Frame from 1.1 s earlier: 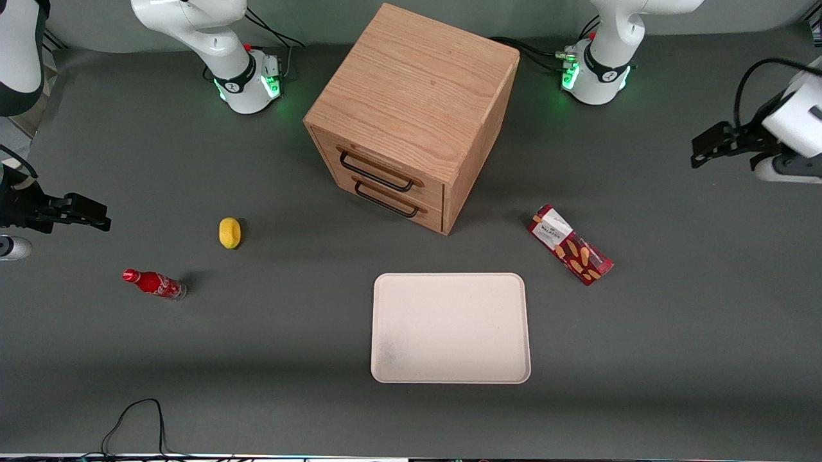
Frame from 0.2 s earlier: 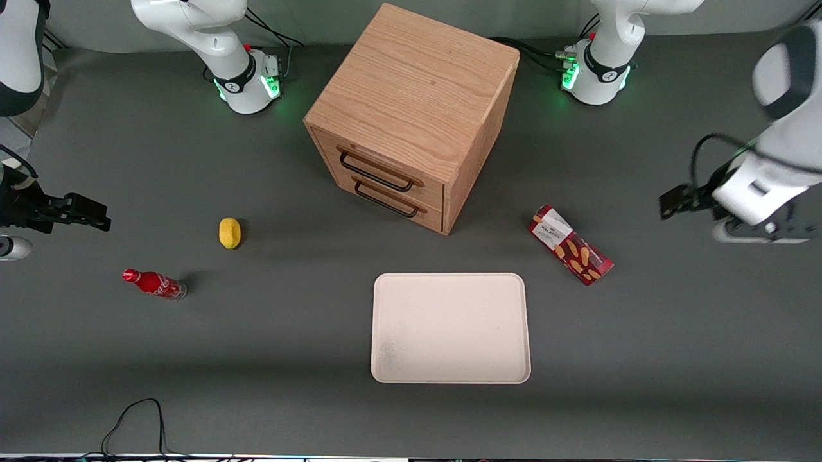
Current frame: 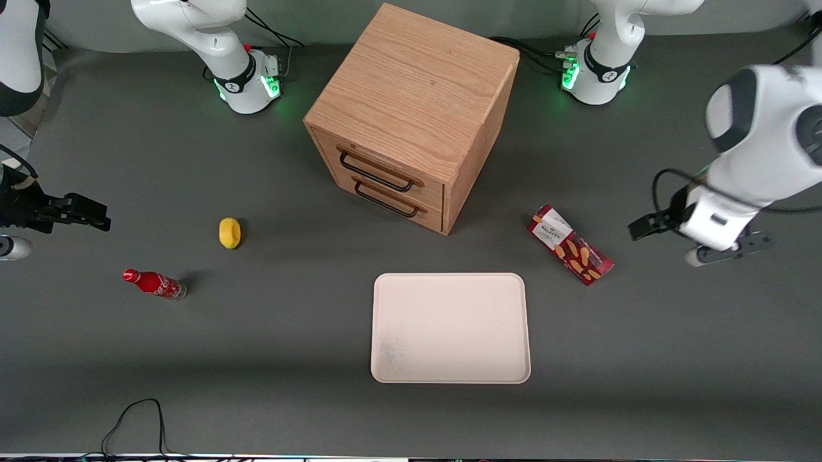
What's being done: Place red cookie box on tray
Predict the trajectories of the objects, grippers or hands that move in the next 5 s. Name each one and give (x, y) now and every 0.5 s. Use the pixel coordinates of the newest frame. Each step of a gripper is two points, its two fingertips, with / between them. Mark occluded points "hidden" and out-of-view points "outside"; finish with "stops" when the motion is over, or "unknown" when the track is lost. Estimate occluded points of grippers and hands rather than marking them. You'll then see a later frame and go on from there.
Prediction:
red cookie box: (570, 245) (570, 245) (568, 245) (565, 249) (582, 267) (573, 284) (531, 306) (512, 316) stops
gripper: (632, 238)/(673, 226) (572, 268)/(597, 243) (564, 265)/(584, 241) (570, 256)/(575, 252) (588, 274)/(590, 274) (576, 297)/(579, 298) (529, 314)/(531, 315) (509, 324)/(518, 325) (515, 327)/(554, 331) (605, 269)/(651, 268) (675, 203)/(725, 202)

